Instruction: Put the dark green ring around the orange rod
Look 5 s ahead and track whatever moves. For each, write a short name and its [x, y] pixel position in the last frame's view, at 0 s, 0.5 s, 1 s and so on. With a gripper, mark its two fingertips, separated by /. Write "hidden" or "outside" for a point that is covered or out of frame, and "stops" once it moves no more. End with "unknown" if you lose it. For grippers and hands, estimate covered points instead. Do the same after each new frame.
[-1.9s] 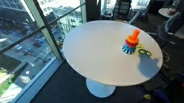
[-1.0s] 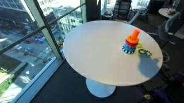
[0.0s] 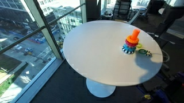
gripper: [163, 33]/[156, 40] [159, 37]/[151, 41] [158, 38]/[151, 41] [158, 41]/[151, 45] [154, 45]/[147, 49] [149, 46]/[142, 50] [146, 48]/[140, 52] [145, 49]/[139, 53] [145, 49]/[140, 53] [145, 50]/[140, 53] [145, 49]/[140, 52]

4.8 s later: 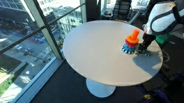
dark green ring: [143, 51] [145, 44] [148, 36] [149, 28] [147, 25] [142, 25] [137, 29] [137, 30] [137, 33] [135, 37] [134, 38]
gripper: [145, 50]/[140, 53] [146, 44]/[141, 47] [149, 35]/[144, 38] [152, 27]/[146, 29] [150, 24]/[144, 25] [144, 26]/[138, 27] [139, 29]/[133, 30] [139, 31]/[133, 32] [139, 32]/[134, 33] [142, 35]/[135, 38] [154, 32]/[146, 36]

